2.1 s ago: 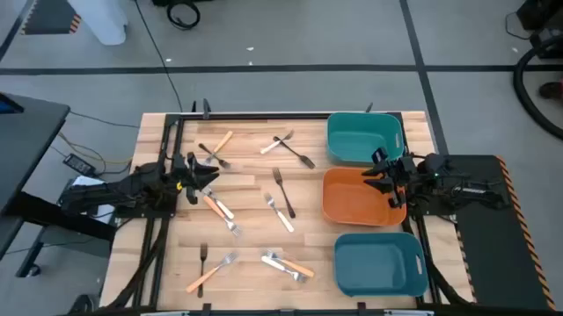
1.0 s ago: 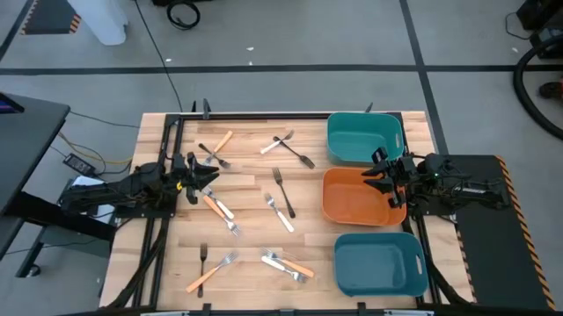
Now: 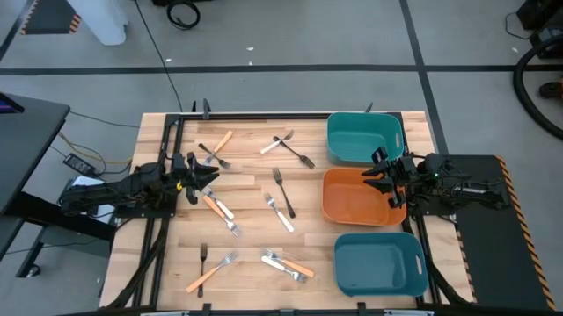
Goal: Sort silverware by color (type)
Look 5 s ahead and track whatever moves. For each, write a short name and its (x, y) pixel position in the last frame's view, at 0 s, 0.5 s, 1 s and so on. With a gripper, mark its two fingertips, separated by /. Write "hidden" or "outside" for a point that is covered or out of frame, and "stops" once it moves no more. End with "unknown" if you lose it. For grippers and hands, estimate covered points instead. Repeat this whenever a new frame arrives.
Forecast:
robot's left gripper: (219, 169)/(219, 174) (219, 169)/(219, 174) (219, 169)/(219, 173) (217, 164)/(217, 166) (216, 161)/(216, 164) (208, 147)/(208, 149) (193, 133)/(194, 137) (194, 121)/(197, 126) (205, 131)/(208, 135) (213, 135)/(217, 140) (221, 139)/(225, 143)
robot's right gripper: (364, 180)/(361, 174) (364, 180)/(361, 174) (364, 180)/(361, 174) (374, 151)/(372, 147) (382, 141)/(379, 137) (391, 122)/(389, 120) (379, 97)/(381, 93) (310, 95)/(314, 90) (277, 121)/(279, 116) (272, 132)/(274, 127) (265, 138)/(267, 133)

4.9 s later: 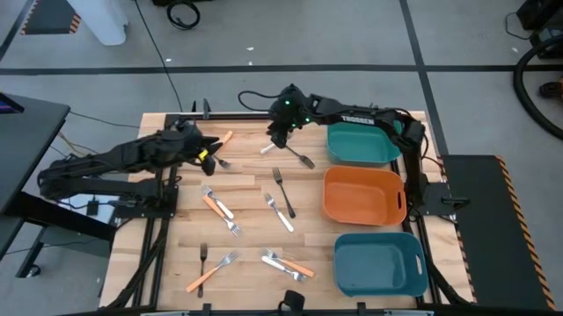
robot's left gripper: (220, 138)/(224, 143) (226, 144)/(230, 148) (221, 172)/(223, 177) (221, 198)/(221, 204) (219, 210)/(218, 218) (217, 207)/(217, 215) (218, 204)/(217, 212) (218, 213)/(218, 221) (220, 213)/(218, 221) stops
robot's right gripper: (267, 135)/(269, 130) (257, 135)/(259, 131) (292, 103)/(295, 97) (308, 86)/(312, 81) (312, 91)/(315, 86) (313, 92)/(316, 86) (314, 91)/(317, 85) (315, 88)/(319, 83) stops

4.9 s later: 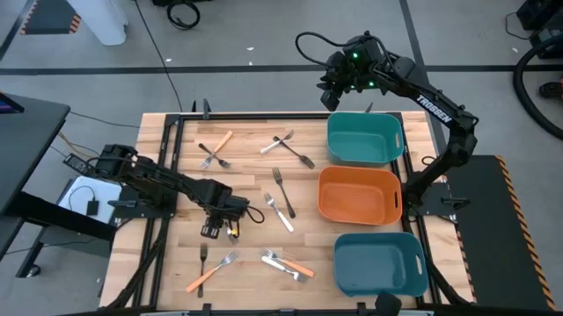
orange-handled fork: (223, 220) (223, 219) (223, 219) (224, 218) (245, 206) (271, 163) (288, 125) (295, 117) (296, 118) (297, 118) hidden
robot's left gripper: (223, 214)/(220, 222) (226, 216)/(221, 223) (227, 218)/(221, 225) (226, 220)/(225, 221) (234, 218)/(233, 220) (266, 161)/(267, 163) (296, 115)/(297, 117) (296, 112)/(298, 114) (296, 112)/(298, 115) (296, 111)/(300, 118) (269, 124)/(272, 132)
robot's right gripper: (317, 87)/(320, 81) (317, 87)/(320, 81) (317, 87)/(320, 81) (317, 87)/(320, 81) (316, 84)/(320, 78) (328, 85)/(330, 78) (322, 108)/(324, 103) (296, 109)/(299, 103) (298, 102)/(298, 101) (316, 99)/(317, 98) (348, 114)/(349, 113)

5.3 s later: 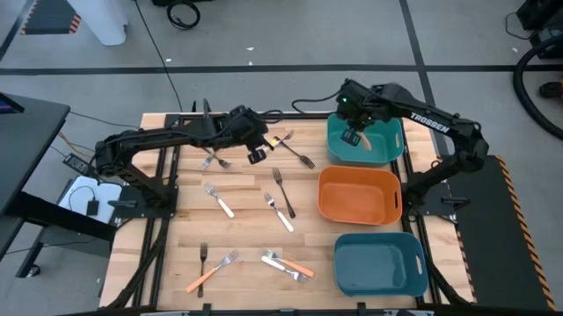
orange-handled fork: (359, 134) (362, 146) stops
white-handled fork: (277, 142) (277, 142) (277, 142) (277, 142) (277, 142) (277, 141) (280, 136) (297, 115) (311, 98) (311, 96) (311, 100)
robot's left gripper: (260, 129)/(263, 135) (263, 122)/(267, 128) (270, 130)/(273, 135) (270, 141)/(273, 145) (266, 147)/(269, 152) (265, 151)/(266, 153) (265, 140)/(265, 142) (292, 127)/(293, 129) (304, 116)/(304, 118) stops
robot's right gripper: (351, 125)/(353, 122) (352, 123)/(355, 120) (339, 125)/(343, 123) (338, 128)/(341, 126) (338, 128)/(341, 126) (338, 128)/(341, 126) (336, 132)/(339, 129) (309, 134)/(312, 131) (312, 115)/(314, 112) (306, 104)/(308, 100) (303, 104)/(304, 102)

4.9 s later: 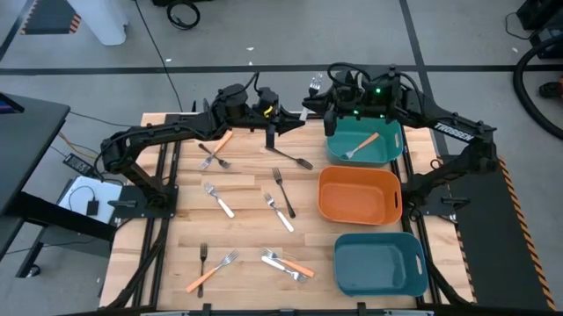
white-handled fork: (310, 98) (315, 109) hidden (367, 183) (357, 197) (351, 195) stops
robot's left gripper: (304, 119)/(304, 121) (304, 122)/(304, 126) (293, 140)/(293, 146) (281, 143)/(283, 149) (277, 148)/(279, 154) (274, 159)/(275, 164) (258, 172)/(262, 177) (231, 188)/(237, 190) (214, 197)/(221, 196) stops
robot's right gripper: (303, 103)/(304, 101) (312, 111)/(312, 109) (357, 161)/(358, 159) (365, 187)/(366, 184) (360, 188)/(361, 183) (357, 182)/(359, 176) (349, 166)/(351, 160) (346, 164)/(348, 158) stops

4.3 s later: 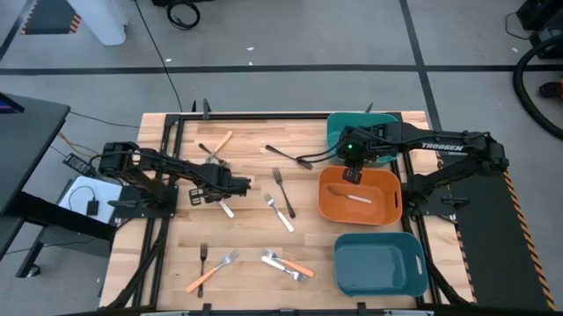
white-handled fork: (220, 201) (222, 201) (223, 200) (233, 192) (267, 155) (288, 136) (292, 135) (296, 137) (300, 140) (302, 144) hidden
robot's left gripper: (216, 197)/(222, 195) (213, 199)/(219, 197) (218, 195)/(219, 195) (236, 189)/(237, 189) (276, 142)/(276, 142) (289, 133)/(289, 133) (294, 135)/(294, 135) (299, 135)/(299, 135) (301, 139)/(301, 139) (302, 139)/(302, 139) (299, 139)/(301, 144)
robot's right gripper: (344, 163)/(346, 157) (344, 163)/(346, 158) (343, 163)/(345, 157) (332, 158)/(336, 154) (305, 160)/(307, 155) (299, 134)/(303, 129) (299, 134)/(301, 129) (308, 131)/(310, 126) (303, 135)/(304, 129) (301, 134)/(302, 134) (317, 147)/(317, 147)

